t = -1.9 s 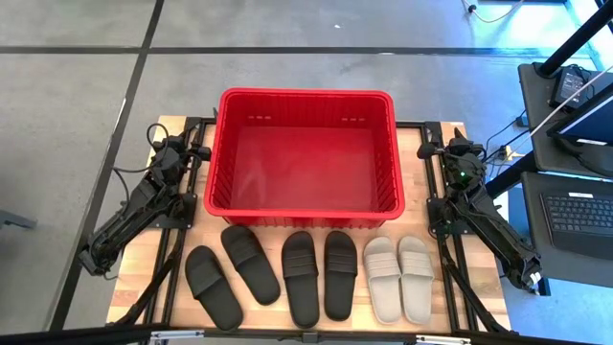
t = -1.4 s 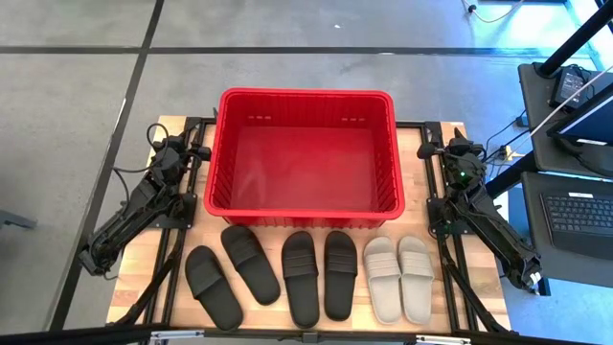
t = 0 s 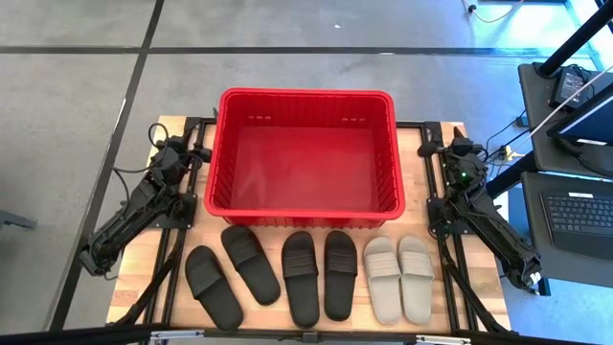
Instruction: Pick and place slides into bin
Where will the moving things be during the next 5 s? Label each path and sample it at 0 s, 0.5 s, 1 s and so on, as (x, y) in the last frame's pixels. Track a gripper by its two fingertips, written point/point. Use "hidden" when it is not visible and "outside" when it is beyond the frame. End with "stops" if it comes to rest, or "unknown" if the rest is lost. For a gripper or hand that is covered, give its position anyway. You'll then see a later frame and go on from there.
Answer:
robot's left gripper: (194, 132)/(204, 134) (193, 115)/(202, 122) (198, 105)/(205, 116) (220, 101)/(224, 115) (266, 128)/(269, 143) (281, 184)/(286, 200) (279, 229)/(286, 243) (281, 232)/(288, 245) (259, 253)/(263, 265) (218, 282)/(225, 292) (208, 286)/(215, 294)

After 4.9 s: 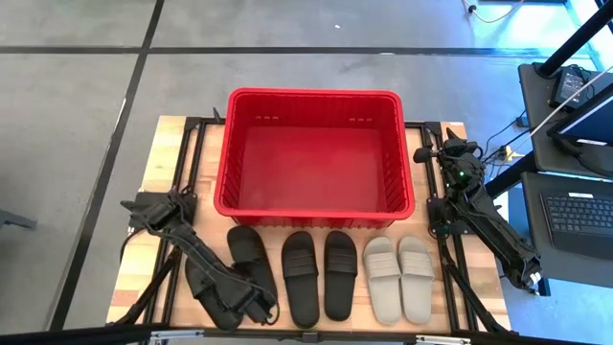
black slide sandal: (214, 287) (212, 286) (212, 286) (214, 287) (218, 292) (222, 297) (230, 304) (276, 259) (292, 177) (276, 155) (255, 150)
robot's left gripper: (209, 288)/(216, 297) (209, 279)/(216, 287) (201, 274)/(209, 282) (200, 273)/(207, 280) (200, 274)/(206, 279) (204, 279)/(205, 279) (213, 293)/(213, 293) (270, 244)/(270, 244) (286, 149)/(286, 149) (269, 127)/(269, 127) (250, 134)/(250, 134)

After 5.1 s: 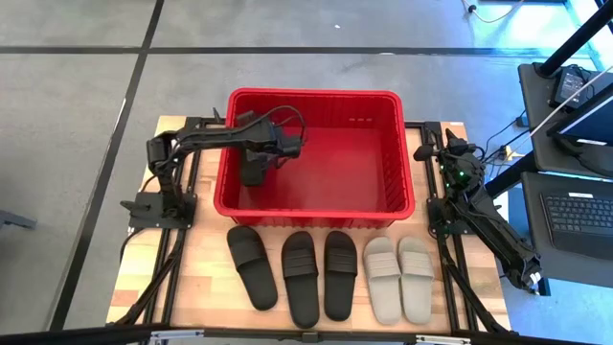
robot's left gripper: (250, 135)/(250, 135) (251, 131)/(251, 131) (253, 133)/(253, 133) (251, 139)/(251, 139) (249, 139)/(249, 139) (249, 140)/(250, 142) (248, 140)/(253, 147) (248, 143)/(256, 155) (266, 135)/(275, 148) (283, 199)/(286, 215) (281, 266)/(287, 283)

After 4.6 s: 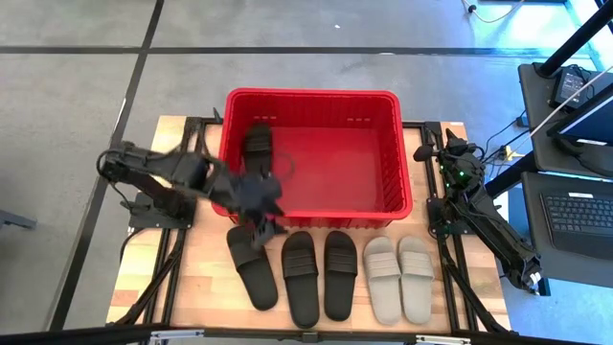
black slide sandal: (253, 267) (253, 267) (253, 267) (253, 267) (253, 267) (253, 267) (253, 267) (253, 268) (256, 275) (265, 283) (280, 224)
robot's left gripper: (284, 215)/(288, 232) (279, 274)/(286, 292) (280, 276)/(288, 291) (255, 267)/(264, 281) (239, 261)/(248, 274) (246, 253)/(255, 264) (244, 250)/(253, 261) (238, 254)/(243, 259) (239, 263)/(239, 263) (255, 284)/(255, 284) (284, 214)/(284, 214)

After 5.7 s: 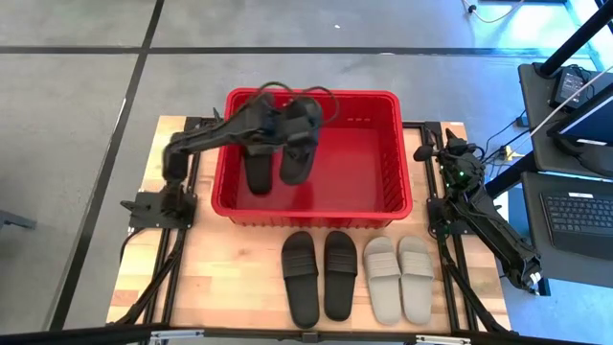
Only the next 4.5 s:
black slide sandal: (301, 141) (301, 144) (294, 147) (289, 151) (288, 153) (287, 154) (287, 157) stops
robot's left gripper: (286, 116)/(286, 116) (292, 121)/(292, 121) (286, 128)/(286, 128) (282, 137)/(282, 137) (278, 138)/(278, 139) (277, 138)/(277, 139) (277, 139)/(278, 143) (275, 139)/(280, 151) (274, 138)/(279, 151) (279, 142)/(284, 155)

